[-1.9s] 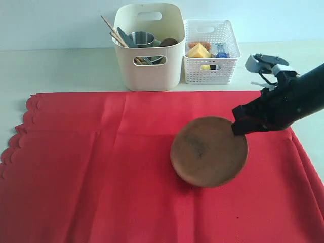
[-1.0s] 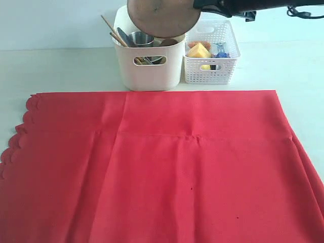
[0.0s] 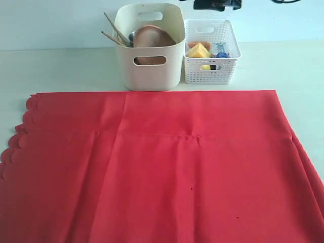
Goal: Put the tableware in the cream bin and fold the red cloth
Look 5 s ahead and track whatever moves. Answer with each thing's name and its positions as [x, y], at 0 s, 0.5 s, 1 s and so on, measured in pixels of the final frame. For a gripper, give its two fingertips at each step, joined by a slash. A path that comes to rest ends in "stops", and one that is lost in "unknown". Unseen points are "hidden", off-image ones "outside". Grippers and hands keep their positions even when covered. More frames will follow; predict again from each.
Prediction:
red scalloped cloth: [158, 171] [158, 171] [158, 171] [158, 171] [158, 171] [158, 171] [158, 171] [157, 171] [160, 167] [156, 166] [152, 168]
robot's left gripper: outside outside outside outside outside/[28, 135] [9, 155]/[49, 151] [47, 151]/[48, 151] [43, 142]/[45, 142] [73, 93]/[74, 93] [120, 76]/[121, 76] [58, 113]/[60, 113]
robot's right gripper: outside/[197, 4] outside [303, 74]/[304, 74] [299, 112]/[299, 112] [296, 110]/[297, 110] [296, 110]/[296, 110] [296, 111]/[296, 111] [278, 157]/[278, 157] [274, 156]/[274, 156] [257, 156]/[257, 156] [257, 156]/[257, 156]

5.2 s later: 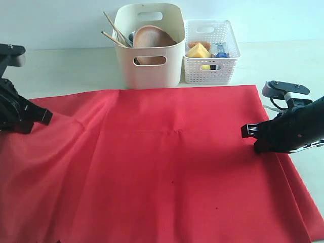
red scalloped cloth: [150, 169] [149, 168] [149, 168] [149, 168] [148, 167] [148, 167] [148, 166] [150, 167] [157, 168] [183, 168] [210, 169]
robot's left gripper: [42, 127]/[43, 127] [34, 149]/[36, 149] [10, 148]/[56, 152] [33, 159]/[55, 158] outside/[45, 139] [2, 158]/[45, 150] [19, 151]/[59, 146] [50, 145]/[54, 145] [66, 136]/[69, 136] [175, 99]/[178, 100] [234, 107]/[267, 112]

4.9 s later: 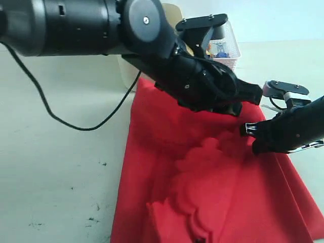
red scalloped cloth: [209, 168] [211, 170] [212, 171] [238, 168] [290, 164] [313, 163] [315, 156] [317, 143] [317, 143] [311, 130] [292, 103]
robot's left gripper: [231, 111]/[259, 116] [211, 87]/[258, 93] [144, 52]/[145, 52] outside outside outside outside outside outside stops
robot's right gripper: [255, 156]/[255, 156] [278, 95]/[278, 95] [234, 134]/[234, 134] [241, 158]/[242, 158] [311, 152]/[312, 152] [321, 133]/[321, 133] [304, 139]/[304, 139] [296, 116]/[296, 116] [321, 111]/[321, 111] [317, 117]/[317, 117] [284, 90]/[285, 90]

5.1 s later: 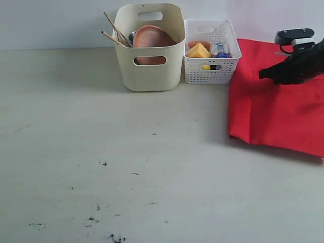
red scalloped cloth: [288, 97] [286, 92] [286, 89] stops
robot's right gripper: [276, 84]/[276, 84] [283, 76]/[283, 76] [318, 88]/[318, 88] outside outside outside outside outside outside outside outside

